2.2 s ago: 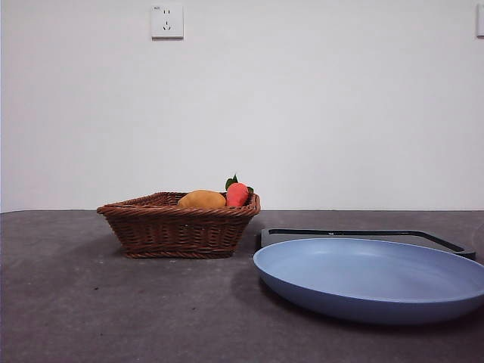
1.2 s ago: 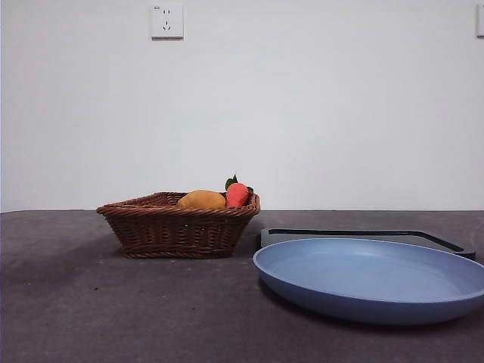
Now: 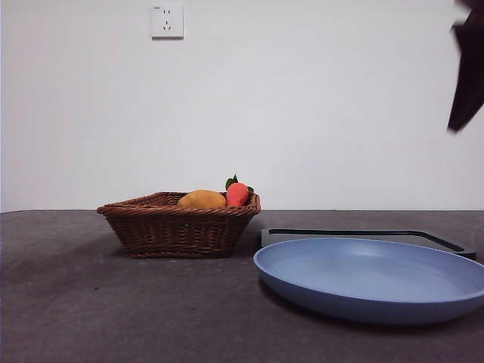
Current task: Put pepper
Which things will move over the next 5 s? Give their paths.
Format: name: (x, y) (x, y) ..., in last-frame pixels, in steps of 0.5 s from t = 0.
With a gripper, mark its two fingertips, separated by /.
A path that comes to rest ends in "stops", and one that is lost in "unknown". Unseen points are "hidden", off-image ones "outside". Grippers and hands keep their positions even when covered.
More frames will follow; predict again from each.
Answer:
blue plate: (374, 281) (374, 281) (363, 283) (371, 200) (397, 52) (407, 19) (408, 18) (408, 19) (408, 19) (406, 28) (385, 111)
green pepper: hidden hidden hidden hidden hidden hidden hidden hidden hidden (181, 184) (218, 95)
left gripper: outside outside outside (21, 23)/(60, 0) (129, 121)/(171, 110) (165, 195)/(206, 193) (169, 219)/(210, 217) (169, 227)/(209, 226) (172, 229)/(195, 228) (172, 198)/(193, 200) (203, 97)/(234, 99)
right gripper: (452, 131)/(482, 140) (421, 243)/(460, 254) (433, 270)/(448, 270) (447, 180)/(461, 182) outside outside outside outside outside outside (457, 135)/(468, 139)

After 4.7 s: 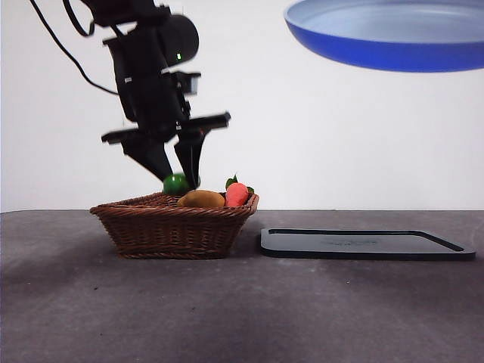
blue plate: (405, 31) (376, 145) (372, 173) (376, 180) (380, 183) (379, 196) (358, 219) (356, 231) stops
green pepper: (181, 184) (235, 60) (347, 127) (351, 160) (352, 172) (357, 187) (343, 213) (343, 225) stops
left gripper: (171, 186)/(194, 188) (218, 62)/(253, 63) (324, 130)/(364, 134) (324, 165)/(367, 169) (327, 112)/(366, 101) outside outside outside outside outside outside
right gripper: outside (457, 136)/(468, 140) (451, 167)/(463, 169) (461, 170)/(473, 173) (467, 171)/(479, 175) (460, 187)/(468, 191) (423, 215)/(430, 219) (417, 222)/(432, 226) (449, 84)/(471, 94) outside outside

